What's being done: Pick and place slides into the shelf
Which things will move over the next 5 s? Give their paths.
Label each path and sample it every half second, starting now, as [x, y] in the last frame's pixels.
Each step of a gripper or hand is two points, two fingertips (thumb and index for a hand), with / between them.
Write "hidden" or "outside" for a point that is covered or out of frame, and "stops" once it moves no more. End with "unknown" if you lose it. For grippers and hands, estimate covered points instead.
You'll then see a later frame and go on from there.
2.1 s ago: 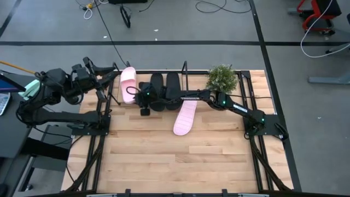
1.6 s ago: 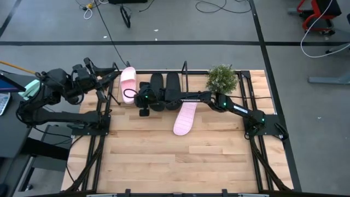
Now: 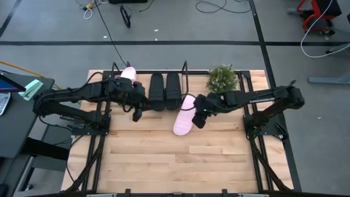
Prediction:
pink slide sandal: [185, 115] [185, 115] [185, 115] [185, 115] [186, 115] [189, 116] [190, 112] [181, 86] [168, 75] [152, 80] [141, 81]
robot's left gripper: [154, 104]/[154, 108] [157, 103]/[158, 107] [158, 103]/[158, 106] [158, 103]/[158, 106] [158, 103]/[158, 106] [158, 103]/[158, 106] [158, 103]/[158, 105] [161, 92]/[161, 94] [139, 93]/[137, 96] [122, 85]/[120, 89] [127, 92]/[124, 95]
robot's right gripper: [195, 114]/[197, 110] [199, 108]/[203, 108] [199, 105]/[204, 108] [196, 103]/[202, 107] [192, 103]/[197, 106] [190, 104]/[192, 105] [198, 100]/[199, 101] [192, 76]/[193, 74] [165, 80]/[165, 77] [151, 89]/[151, 86] [137, 89]/[137, 86]

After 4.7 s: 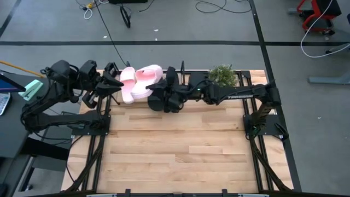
pink slide sandal: [147, 82] [137, 80] [136, 76] [135, 76] [136, 75] [131, 69] [136, 69] [139, 70] [138, 73] [137, 75] [137, 77]
robot's left gripper: [124, 84]/[121, 88] [126, 91]/[124, 96] [119, 75]/[120, 83] [124, 78]/[125, 89] [131, 76]/[132, 83] [128, 73]/[128, 76] [133, 72]/[133, 75] [140, 72]/[140, 75] [140, 75]/[141, 78] [140, 79]/[141, 81] [139, 81]/[140, 83]
robot's right gripper: [146, 91]/[147, 88] [137, 87]/[137, 84] [135, 82]/[135, 79] [134, 81]/[134, 79] [134, 80]/[134, 77] [138, 79]/[139, 68] [151, 78]/[153, 66] [153, 81]/[155, 71] [154, 85]/[155, 75] stops

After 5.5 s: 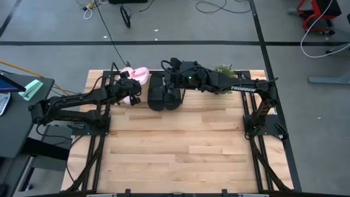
pink slide sandal: [138, 78] [138, 80] [139, 82] [139, 83] [138, 82] [138, 81] [138, 81] [138, 83] [139, 84] stops
robot's left gripper: [139, 81]/[140, 83] [140, 83]/[141, 85] [141, 89]/[142, 91] [139, 87]/[140, 89] [138, 85]/[139, 87] [137, 84]/[138, 86] [137, 83]/[137, 86] [137, 87]/[138, 90] [137, 90]/[138, 95] [137, 92]/[139, 99] [136, 95]/[138, 103]
robot's right gripper: [154, 84]/[155, 76] [154, 84]/[155, 76] [154, 85]/[156, 77] [154, 86]/[156, 78] [155, 88]/[156, 81] [155, 88]/[156, 81] [155, 89]/[157, 81] [156, 89]/[157, 82] [155, 91]/[156, 84] [155, 93]/[156, 86] [155, 96]/[156, 89]

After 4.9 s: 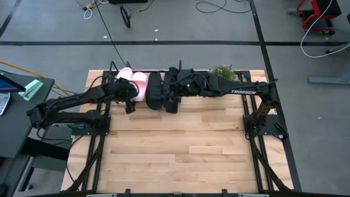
robot's left gripper: [137, 94]/[139, 101] [137, 95]/[139, 103] [137, 95]/[139, 103] [136, 95]/[138, 105] [135, 96]/[137, 106] [134, 94]/[137, 104] [139, 90]/[142, 100] [144, 100]/[144, 102] [147, 109]/[147, 109] [138, 105]/[138, 105] [136, 107]/[136, 107]
robot's right gripper: [155, 95]/[156, 88] [155, 98]/[156, 90] [155, 98]/[156, 91] [157, 99]/[157, 92] [157, 99]/[157, 92] [157, 99]/[157, 92] [160, 101]/[160, 94] [165, 107]/[165, 106] [174, 106]/[174, 106] [200, 108]/[200, 108] [213, 111]/[213, 111]

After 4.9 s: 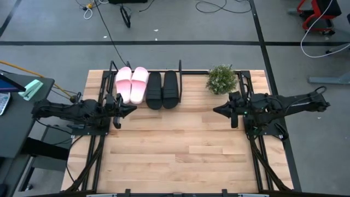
robot's left gripper: [136, 107]/[136, 107] [134, 105]/[134, 105] [134, 105]/[135, 105] [135, 106]/[135, 106] [135, 106]/[135, 106] [135, 104]/[135, 104] [137, 107]/[137, 107] [137, 107]/[137, 107] [138, 114]/[138, 117] [138, 118]/[137, 122] [138, 118]/[137, 122]
robot's right gripper: [212, 110]/[212, 110] [212, 112]/[212, 112] [214, 109]/[214, 109] [220, 109]/[220, 109] [218, 110]/[218, 110] [219, 109]/[219, 109] [218, 113]/[218, 113] [216, 115]/[216, 115] stops

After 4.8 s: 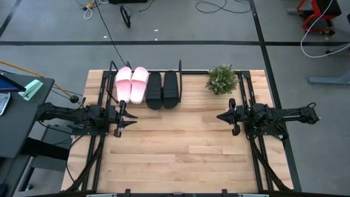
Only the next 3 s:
human hand: outside outside outside outside [4, 172]/[15, 172] [1, 188]/[8, 186] [0, 193]/[4, 191]

